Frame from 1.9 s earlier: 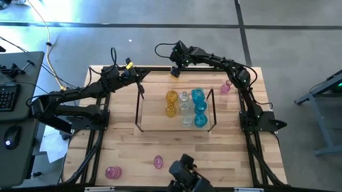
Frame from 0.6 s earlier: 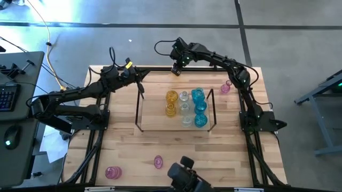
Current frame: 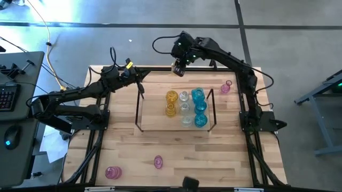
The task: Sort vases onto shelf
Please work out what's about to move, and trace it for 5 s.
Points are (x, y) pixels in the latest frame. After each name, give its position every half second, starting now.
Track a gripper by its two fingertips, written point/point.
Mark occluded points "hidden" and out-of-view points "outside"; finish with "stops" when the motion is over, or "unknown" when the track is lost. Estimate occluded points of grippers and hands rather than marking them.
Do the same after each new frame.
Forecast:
amber glass vase: (175, 68) (172, 90) (172, 112) (172, 122) stops
robot's left gripper: (151, 69)/(151, 69) (152, 71)/(153, 72) (154, 75)/(154, 75) (154, 77)/(154, 77) (154, 77)/(154, 77) (154, 78)/(154, 78) (154, 78)/(154, 78) (156, 82)/(156, 82) (158, 103)/(158, 103) (141, 126)/(141, 126) (134, 147)/(133, 149)
robot's right gripper: (175, 67)/(177, 63) (173, 87)/(174, 82) (172, 117)/(172, 111) (171, 122)/(171, 117) (171, 121)/(171, 117) (171, 122)/(172, 114) (172, 123)/(172, 115) (191, 121)/(191, 117) (195, 113)/(195, 112) (198, 113)/(198, 113) (198, 113)/(198, 113)

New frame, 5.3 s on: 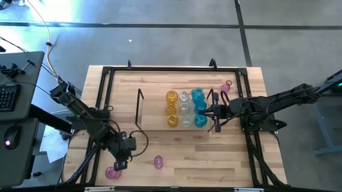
pink tiered glass vase: (113, 172) (113, 172) (115, 171) (119, 167) (128, 156) (145, 134) (155, 110) (158, 101) stops
robot's left gripper: (128, 155)/(128, 159) (116, 163)/(117, 169) (108, 165)/(109, 171) (109, 167)/(109, 170) (123, 157)/(123, 158) (141, 130)/(141, 131) (153, 102)/(153, 103) (155, 94)/(155, 94) (155, 93)/(155, 94) stops

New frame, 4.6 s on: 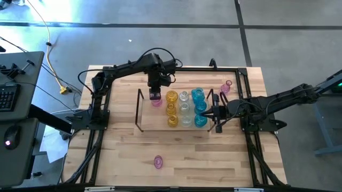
robot's left gripper: (155, 91)/(155, 94) (155, 91)/(155, 94) (156, 91)/(156, 94) (160, 90)/(160, 94) (167, 92)/(167, 92) (161, 94)/(161, 94) (149, 93)/(149, 93) (149, 95)/(149, 95) (149, 99)/(149, 100) stops
robot's right gripper: (200, 115)/(200, 115) (200, 115)/(200, 115) (200, 115)/(200, 115) (200, 115)/(200, 115) (207, 111)/(207, 111) (218, 97)/(218, 96) (226, 87)/(234, 84) (227, 86)/(235, 84) (224, 85)/(233, 83) stops

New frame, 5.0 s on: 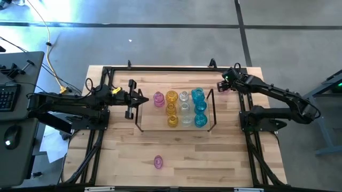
pink round glass vase: (226, 87) (226, 87) (226, 87) (217, 87) (208, 86) (197, 89) (173, 112) (165, 111) (156, 111) hidden hidden
robot's left gripper: (149, 99)/(149, 100) (149, 99)/(149, 100) (149, 99)/(149, 100) (149, 99)/(149, 100) (149, 99)/(149, 100) (149, 99)/(149, 100) (149, 99)/(149, 100) (149, 98)/(149, 98) (150, 97)/(150, 98) (149, 88)/(149, 88) (145, 85)/(145, 85)
robot's right gripper: (225, 84)/(233, 82) (224, 84)/(231, 82) (225, 84)/(229, 83) (234, 77)/(238, 76) (232, 68)/(236, 65) (197, 86)/(199, 81) (174, 110)/(175, 104) (162, 115)/(161, 109) (154, 113)/(153, 107) (154, 114)/(153, 109) (153, 116)/(152, 111)

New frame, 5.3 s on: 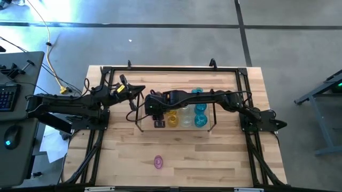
robot's left gripper: (145, 86)/(145, 87) (145, 86)/(145, 86) (145, 86)/(146, 87) (146, 87)/(146, 87) (146, 87)/(146, 87) (146, 87)/(146, 87) (146, 87)/(146, 87) (146, 87)/(146, 87) (146, 87)/(146, 87) (146, 88)/(146, 89) (148, 96)/(148, 96)
robot's right gripper: (153, 116)/(152, 111) (155, 115)/(154, 110) (154, 116)/(154, 107) (156, 117)/(155, 109) (161, 121)/(160, 120) (160, 116)/(160, 116) (160, 114)/(160, 114) (160, 114)/(160, 113) (159, 113)/(159, 113) (166, 114)/(166, 114) (182, 114)/(182, 114)

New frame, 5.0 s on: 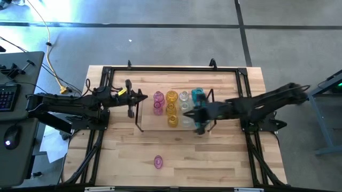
robot's left gripper: (148, 96)/(148, 96) (151, 104)/(151, 104) (155, 116)/(155, 117) (153, 129)/(153, 129) (152, 137)/(152, 137) (154, 142)/(154, 143) (156, 145)/(155, 150) (158, 160)/(154, 167) (158, 160)/(153, 168) (158, 162)/(153, 166) (157, 162)/(154, 164)
robot's right gripper: (182, 114)/(182, 114) (207, 109)/(207, 109) (213, 110)/(213, 110) (213, 111)/(213, 111) (216, 112)/(216, 112) (219, 104)/(219, 104) stops

